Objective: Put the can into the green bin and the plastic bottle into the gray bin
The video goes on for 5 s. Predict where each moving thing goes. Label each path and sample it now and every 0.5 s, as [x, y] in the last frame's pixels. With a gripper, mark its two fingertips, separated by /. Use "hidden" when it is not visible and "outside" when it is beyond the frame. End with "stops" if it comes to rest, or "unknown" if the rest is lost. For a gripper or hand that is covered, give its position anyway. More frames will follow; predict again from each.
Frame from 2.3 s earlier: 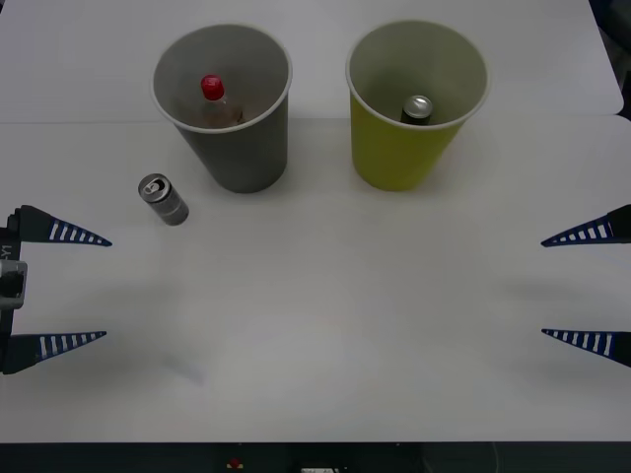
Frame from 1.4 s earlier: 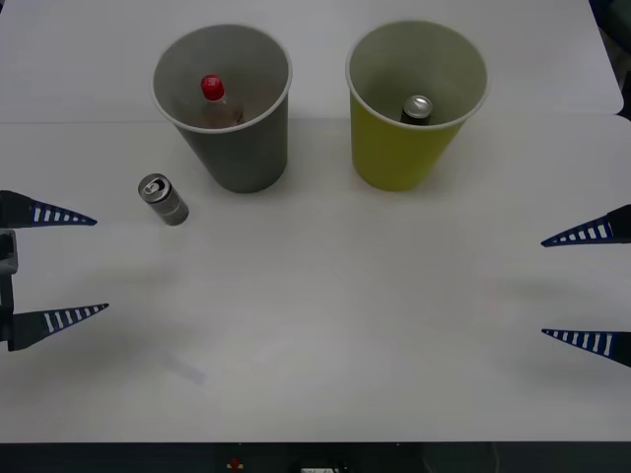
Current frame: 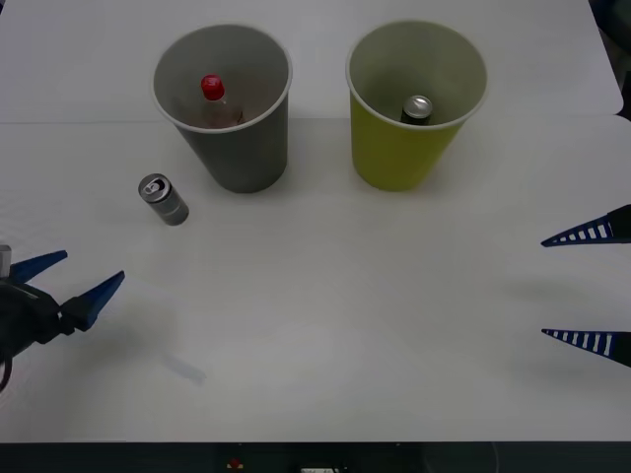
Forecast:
black and silver can with pull tab: [164, 199] [164, 199] [164, 199] [164, 199] [164, 199] [164, 199] [164, 199] [166, 197] [149, 201] [130, 206] [110, 211]
robot's left gripper: [118, 276]/[65, 257] [135, 257]/[80, 244] [145, 237]/[87, 233] [149, 229]/[91, 223] [170, 218]/[114, 213] [188, 203]/[134, 198] [198, 195]/[147, 192] [179, 194]/[168, 193] [173, 191]/[169, 190] [151, 196]/[148, 196] [126, 207]/[123, 206]

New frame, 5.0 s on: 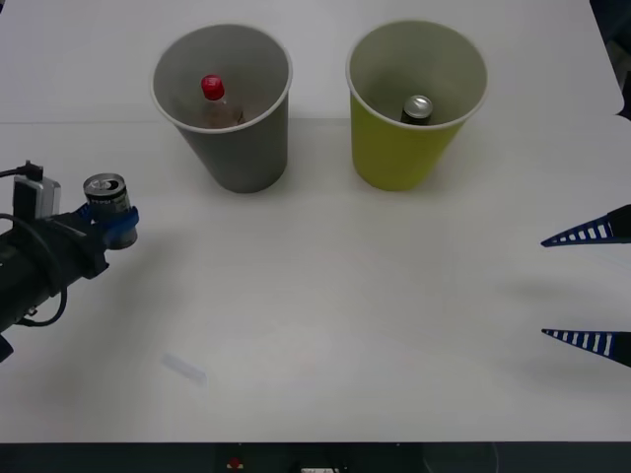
black and silver can with pull tab: [110, 211] [92, 227] [68, 234] [73, 201] [118, 139] [200, 69] [302, 31] [368, 39] [404, 43] [417, 62] [424, 87]
robot's left gripper: [126, 207]/[123, 206] [114, 225]/[111, 223] [86, 240]/[84, 237] [95, 215]/[93, 213] [135, 153]/[133, 151] [210, 71]/[207, 69] [314, 27]/[311, 25] [383, 33]/[379, 31] [410, 51]/[406, 48] [430, 49]/[427, 46] [436, 58]/[431, 53]

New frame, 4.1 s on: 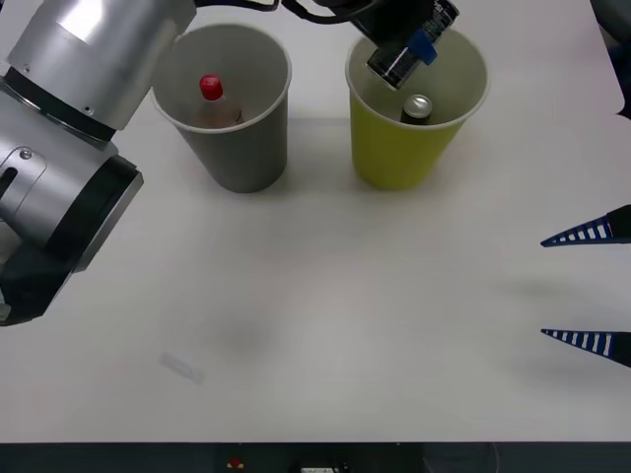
black and silver can with pull tab: [412, 43] [419, 68] [426, 94] hidden hidden hidden hidden hidden hidden hidden hidden
robot's left gripper: [418, 46]/[415, 44] [432, 54]/[429, 51] [440, 62]/[427, 49] [458, 79]/[411, 33] [432, 61]/[388, 10] [390, 45]/outside [319, 77]/[288, 14] [247, 168]/[227, 92] [191, 262]/[182, 172] [123, 322]/[124, 228] [83, 338]/[87, 245]

